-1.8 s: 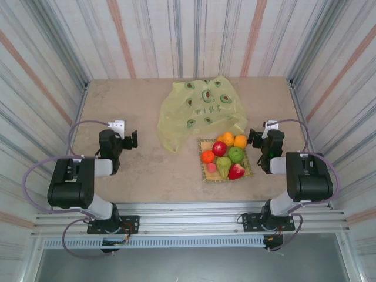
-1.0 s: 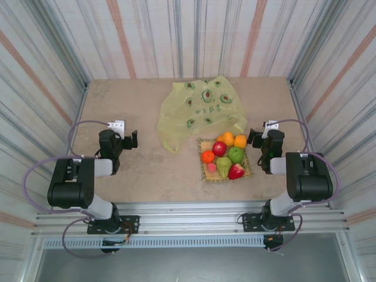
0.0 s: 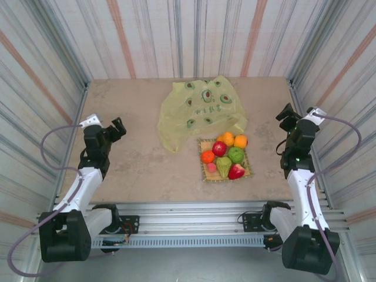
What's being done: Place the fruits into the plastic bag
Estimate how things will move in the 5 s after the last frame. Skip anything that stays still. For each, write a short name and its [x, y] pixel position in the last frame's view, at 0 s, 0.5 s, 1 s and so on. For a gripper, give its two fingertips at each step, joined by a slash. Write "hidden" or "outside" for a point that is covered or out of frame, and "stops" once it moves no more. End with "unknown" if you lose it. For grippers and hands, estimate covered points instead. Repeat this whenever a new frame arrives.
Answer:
yellow-green plastic bag: [201, 110] [201, 110] [201, 110] [201, 109] [189, 106] [174, 103] [168, 106] [163, 109] [157, 113] [159, 110] [157, 115]
robot's left gripper: [102, 129]/[119, 119] [160, 128]/[179, 130] [173, 147]/[191, 155] [176, 146]/[187, 150] [178, 140]/[178, 140] [155, 132]/[155, 132] [140, 148]/[151, 149] [118, 129]/[140, 135] [128, 118]/[150, 130] [121, 133]/[141, 139] [141, 116]/[160, 130]
robot's right gripper: [288, 105]/[307, 118] [245, 111]/[264, 117] [233, 125]/[250, 130] [232, 122]/[240, 124] [234, 117]/[236, 117] [213, 99]/[213, 99] [189, 99]/[190, 99] [186, 102]/[187, 102] [188, 102]/[188, 102] [195, 95]/[196, 95] [192, 99]/[192, 99]

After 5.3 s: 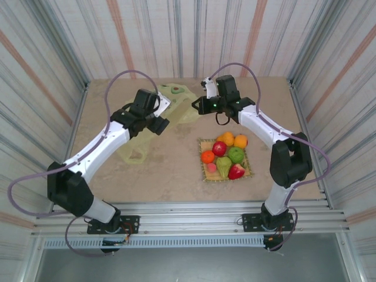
yellow-green plastic bag: [154, 120] [156, 122] [157, 122] [157, 126] [157, 129] stops
robot's left gripper: [148, 109]/[164, 123] [156, 109]/[171, 121] [162, 115]/[164, 116] [153, 108]/[153, 108] [157, 113]/[158, 113] [158, 111]/[158, 111] [155, 106]/[155, 106] [155, 110]/[155, 110] [158, 112]/[158, 112] stops
robot's right gripper: [192, 105]/[193, 105] [193, 105]/[193, 105] [196, 104]/[196, 104] [186, 97]/[203, 92] [186, 130]/[204, 125] [186, 149]/[197, 144] [179, 152]/[185, 149] [180, 141]/[191, 136] [203, 151]/[219, 146] [204, 169]/[215, 163] [204, 170]/[214, 163]

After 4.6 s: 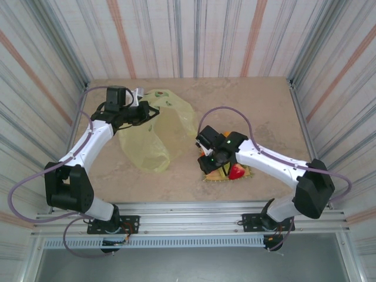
small pink peach: hidden hidden hidden [211, 167] hidden hidden hidden hidden [188, 151] [186, 132] [167, 137]
robot's left gripper: [158, 113]/[158, 112] [158, 113]/[158, 113] [157, 112]/[157, 112] [157, 113]/[158, 113] [157, 113]/[158, 113] [158, 113]/[158, 113] [158, 113]/[158, 113] [158, 114]/[158, 113] [165, 116]/[165, 116] stops
robot's right gripper: [203, 169]/[213, 163] [204, 170]/[214, 163] [206, 171]/[215, 164] [206, 171]/[215, 164] [207, 172]/[215, 164] [206, 172]/[214, 164] [208, 171]/[214, 165] [208, 170]/[213, 165] [181, 153]/[186, 149] [183, 133]/[188, 131] [165, 140]/[171, 137]

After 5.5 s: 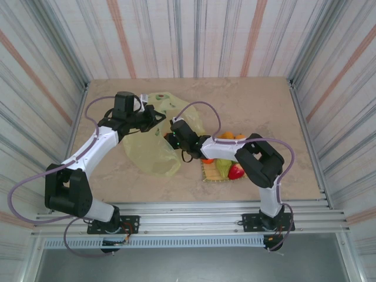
small pink peach: [169, 137] hidden hidden hidden [161, 131] [160, 131] stops
robot's right gripper: [166, 138]/[172, 137] [159, 128]/[168, 129] [157, 130]/[169, 131] [164, 140]/[176, 138] [177, 153]/[188, 146] [201, 158]/[214, 149] [199, 159]/[212, 146] [198, 162]/[210, 149] [200, 163]/[209, 151] [202, 163]/[210, 152] [203, 163]/[209, 154]

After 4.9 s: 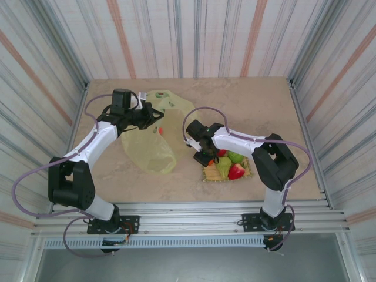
dark orange tangerine: [207, 159] [200, 155] [186, 143] [172, 132] [167, 126] [168, 122] stops
robot's right gripper: [203, 163]/[210, 154] [197, 158]/[203, 151] [169, 147]/[176, 141] [164, 132]/[173, 128] [163, 121]/[173, 118] [159, 121]/[173, 118] [163, 129]/[176, 125] [167, 142]/[179, 134] [181, 138]/[194, 129] [190, 141]/[203, 132] [201, 140]/[215, 132]

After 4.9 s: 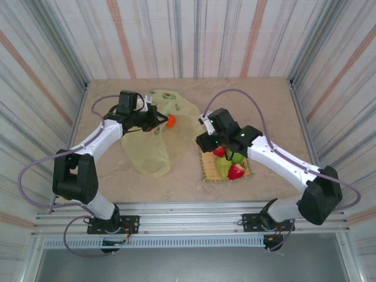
pale green pear-shaped fruit: [223, 166] [223, 166] [223, 166] [223, 167] [222, 167] [220, 168] [219, 168] [209, 164] [179, 147] [171, 138] [167, 135]
robot's right gripper: [198, 142]/[212, 133] [213, 149]/[230, 144] [215, 164]/[232, 162] [214, 163]/[231, 161] [214, 164]/[231, 162] [211, 168]/[228, 164] [212, 166]/[225, 163] [202, 162]/[214, 158] [172, 145]/[182, 141] [163, 134]/[174, 133] [156, 127]/[168, 129]

